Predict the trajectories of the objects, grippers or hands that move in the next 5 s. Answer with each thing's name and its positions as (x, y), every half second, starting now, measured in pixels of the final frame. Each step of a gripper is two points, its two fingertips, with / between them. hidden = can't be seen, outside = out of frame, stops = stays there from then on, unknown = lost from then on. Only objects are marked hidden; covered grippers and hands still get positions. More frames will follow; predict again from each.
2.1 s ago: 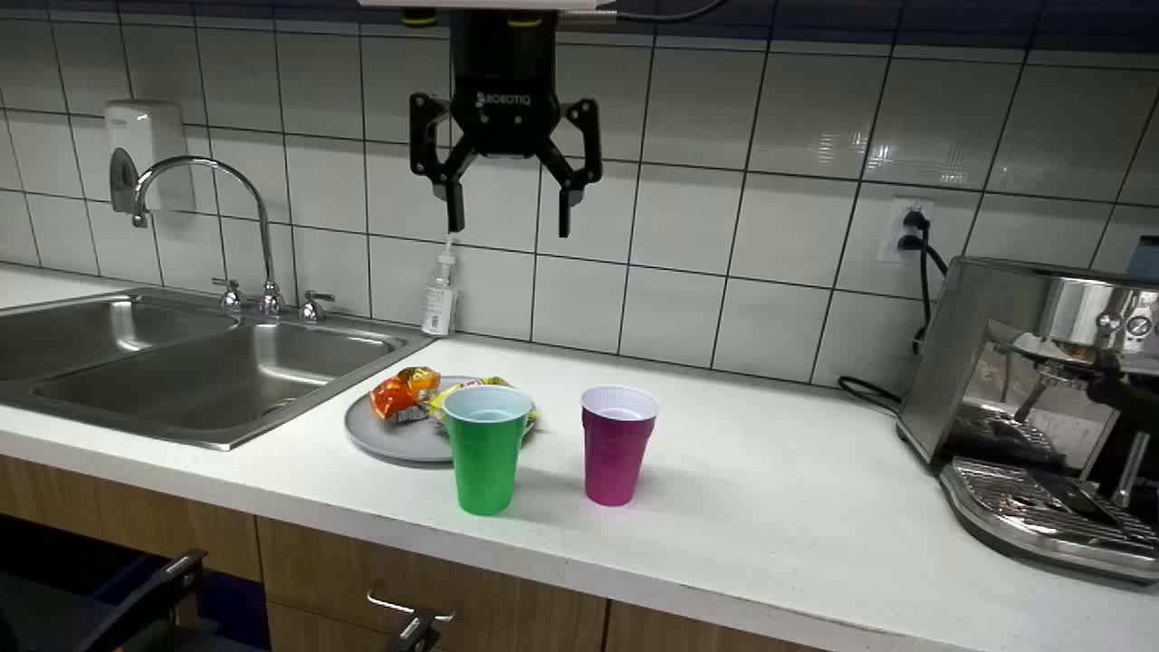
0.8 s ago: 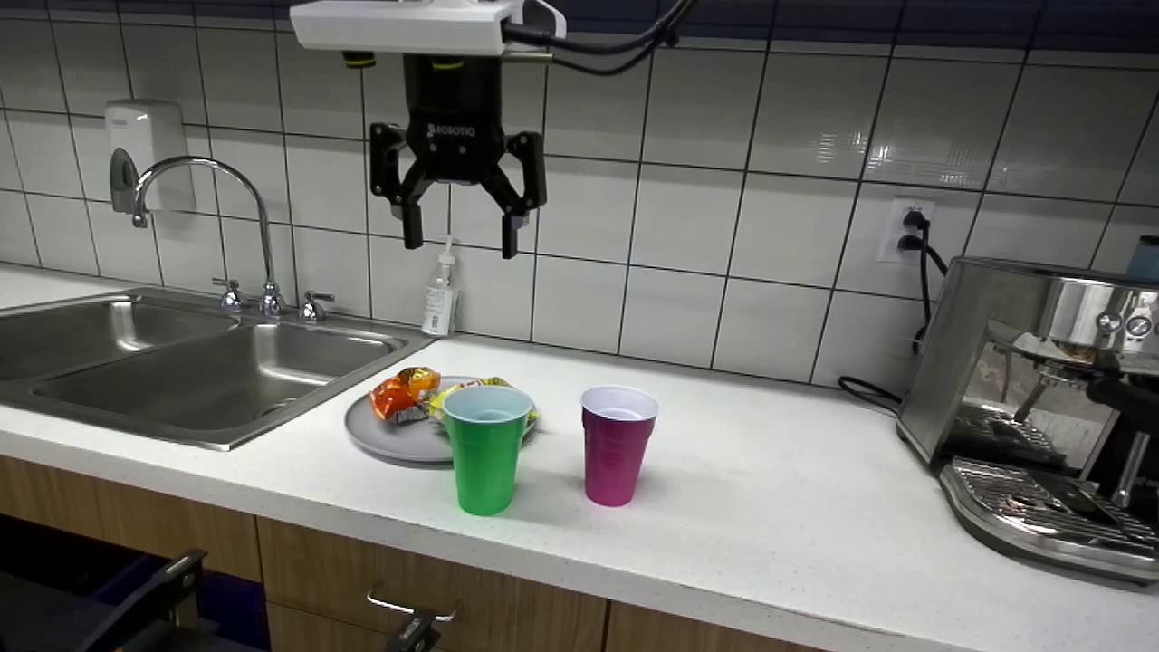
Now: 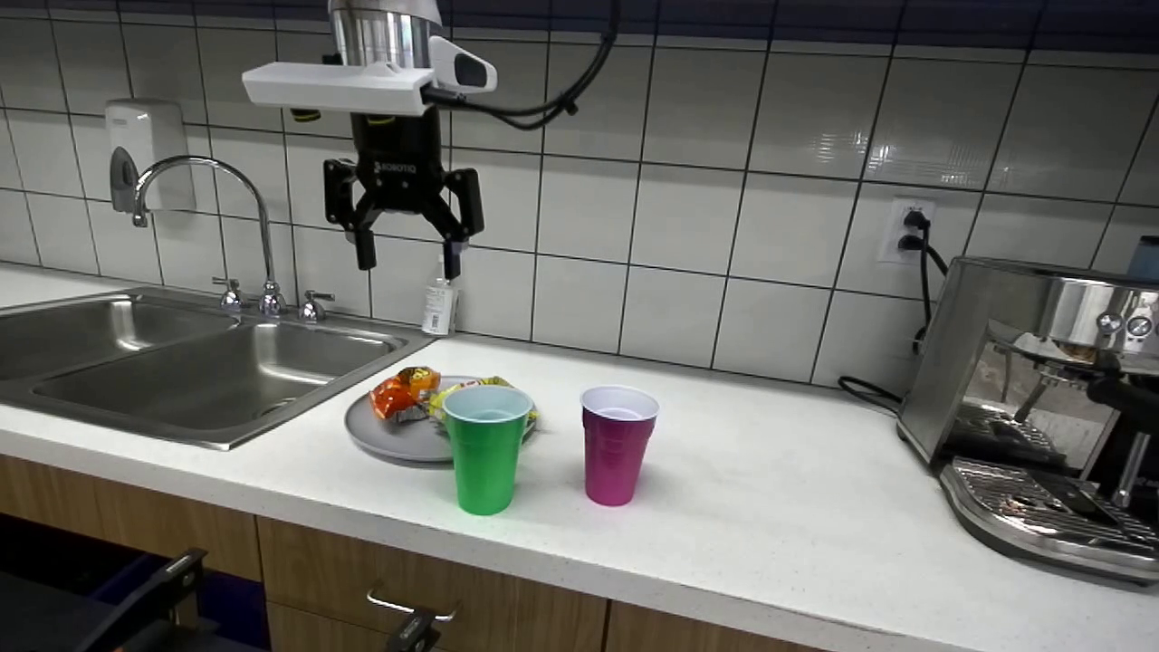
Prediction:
gripper: (452, 276)/(372, 269) (438, 302)/(366, 295) (435, 328)/(369, 319) (435, 326)/(370, 318) (433, 329)/(368, 321) (423, 341)/(361, 331) (419, 355)/(363, 345) (423, 369)/(368, 360) (425, 380)/(372, 370) (429, 382)/(377, 372) (422, 382)/(385, 375)

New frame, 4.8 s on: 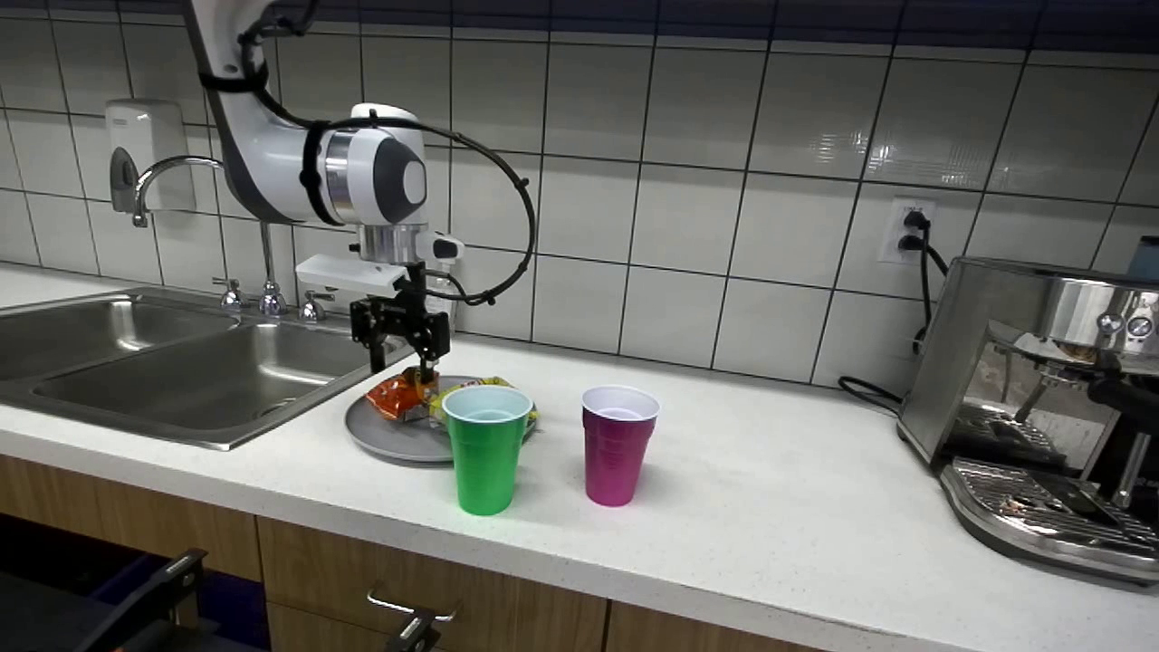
orange snack bag: (400, 395) (395, 395) (398, 393) (405, 372) (412, 351) (414, 347) (412, 355) stops
gripper: (427, 381)/(379, 371) (414, 382)/(395, 379) (404, 380)/(403, 380) (410, 362)/(410, 362) (419, 333)/(418, 333) (410, 336)/(409, 336) (408, 348)/(408, 348) (420, 349)/(399, 342) (429, 345)/(392, 334) stops

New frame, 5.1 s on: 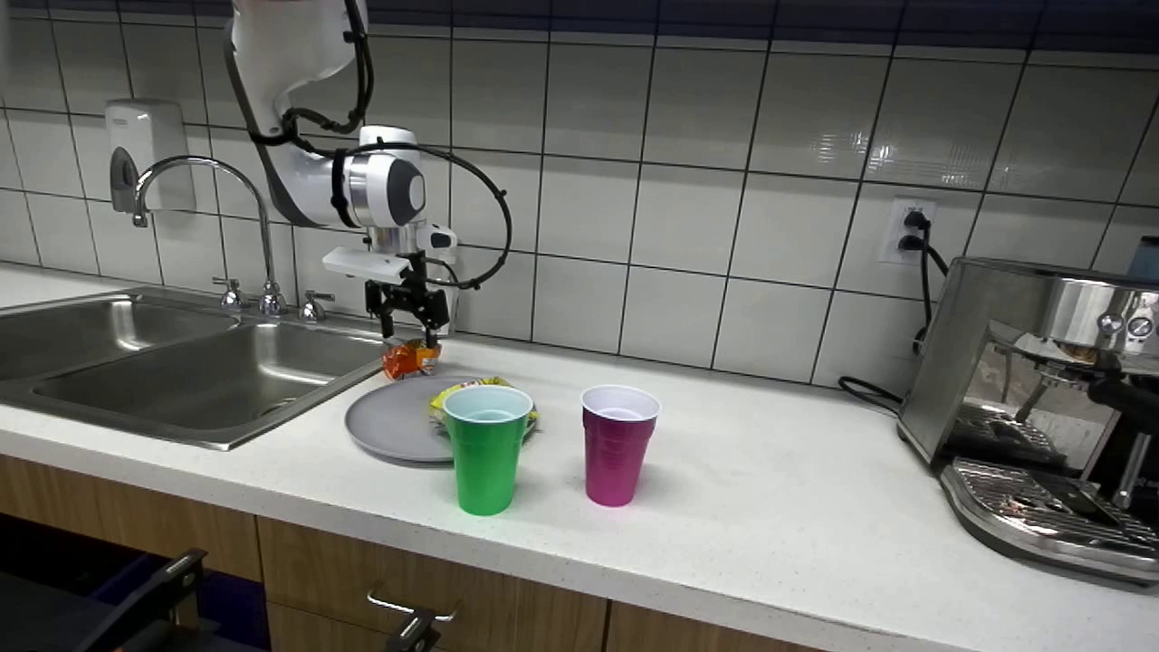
gripper: (432, 345)/(390, 337) (432, 346)/(390, 338) (433, 337)/(391, 329) (432, 329)/(389, 319) (454, 323)/(408, 314) (476, 324)/(428, 312) (491, 331)/(441, 316) (502, 346)/(450, 332) (518, 358)/(463, 349) (511, 374)/(454, 364) (511, 375)/(454, 365)

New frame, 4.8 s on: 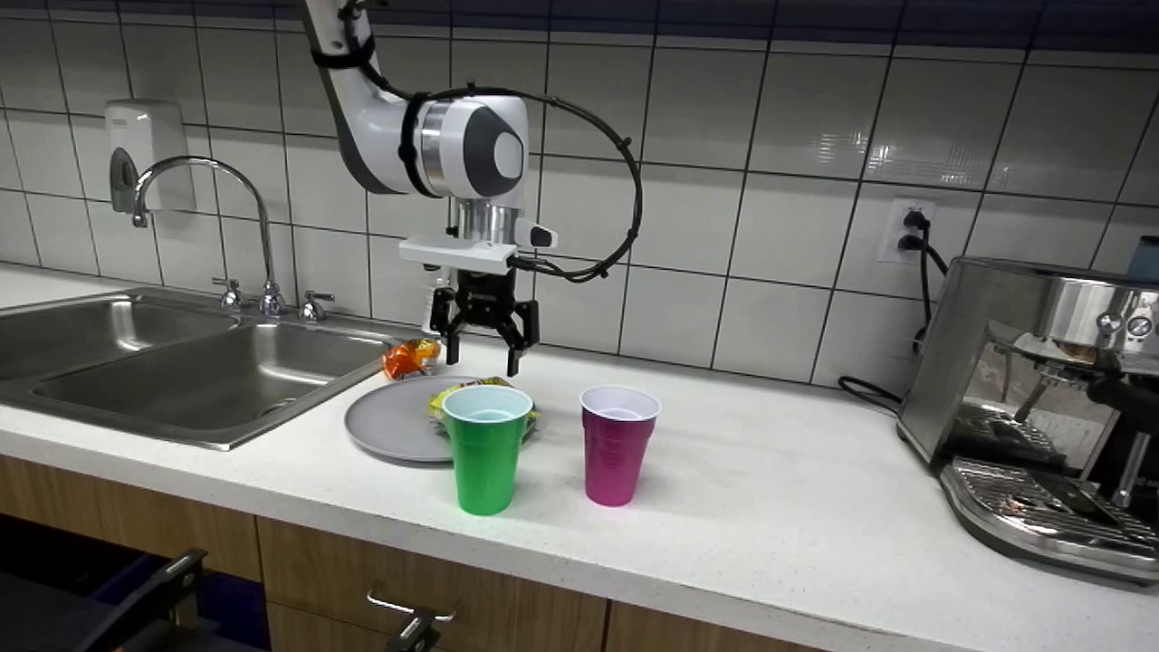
yellow snack bag: (480, 406) (480, 406) (480, 406) (479, 406) (478, 405) (480, 401) (512, 385) (550, 370) (582, 373) (602, 388) (610, 404)
gripper: (511, 375)/(454, 365) (510, 379)/(454, 369) (508, 386)/(453, 376) (497, 391)/(468, 385) (482, 392)/(482, 392) (483, 390)/(483, 390) (506, 369)/(506, 369) (558, 352)/(557, 352) (584, 357)/(584, 357) (608, 373)/(607, 373) (617, 384)/(604, 380)

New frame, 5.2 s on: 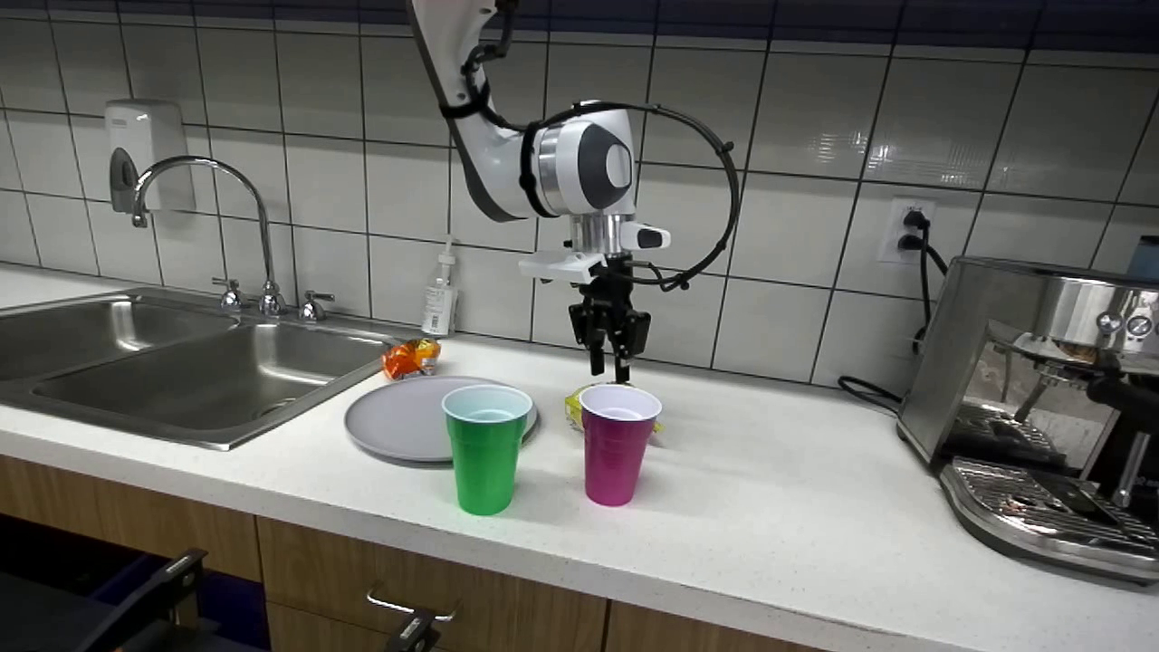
gripper: (623, 382)/(599, 376) (636, 363)/(590, 355) (632, 342)/(582, 337) (625, 342)/(569, 338) (613, 364)/(555, 359) (643, 355)/(576, 352) (650, 355)/(580, 351) (650, 355)/(579, 351) (650, 355)/(579, 351) (649, 355)/(579, 351) (628, 360)/(562, 353)

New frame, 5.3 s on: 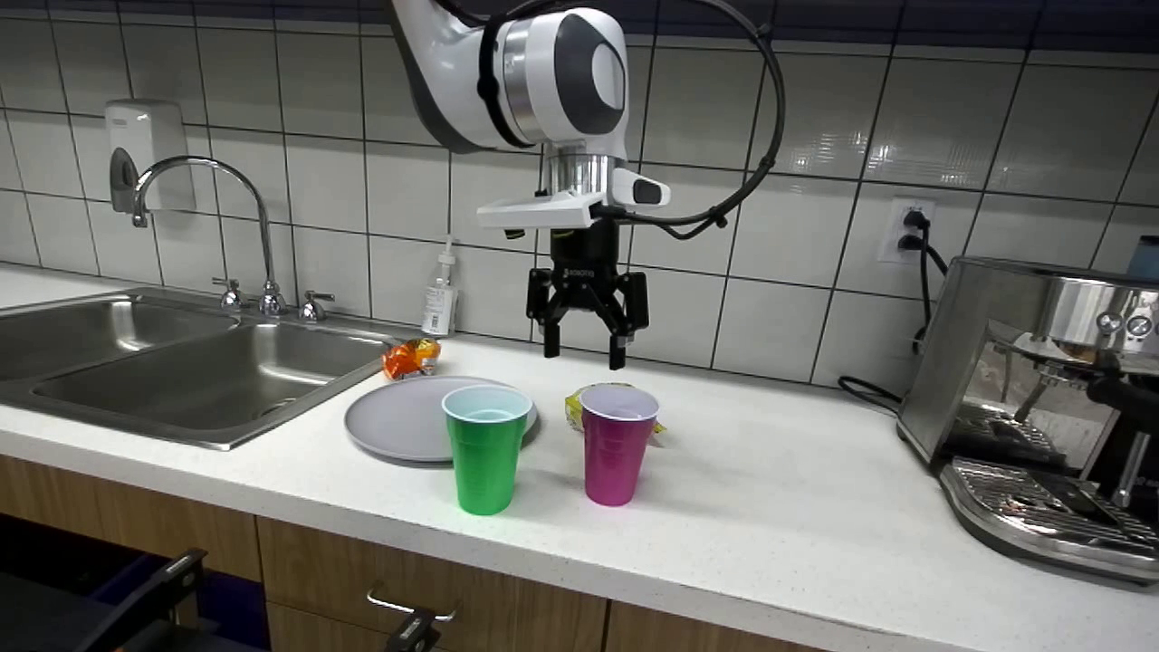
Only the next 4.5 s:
purple plastic cup: (618, 444) (618, 444) (618, 444) (618, 443) (621, 438) (619, 425) (594, 390) (561, 369) (537, 359) (519, 361)
gripper: (617, 368)/(554, 359) (616, 388)/(555, 377) (615, 403)/(559, 392) (602, 409)/(580, 405) (594, 408)/(591, 407) (597, 389)/(594, 389) (570, 359)/(567, 359) (537, 340)/(535, 340) (512, 332)/(509, 331) (497, 336)/(494, 336)

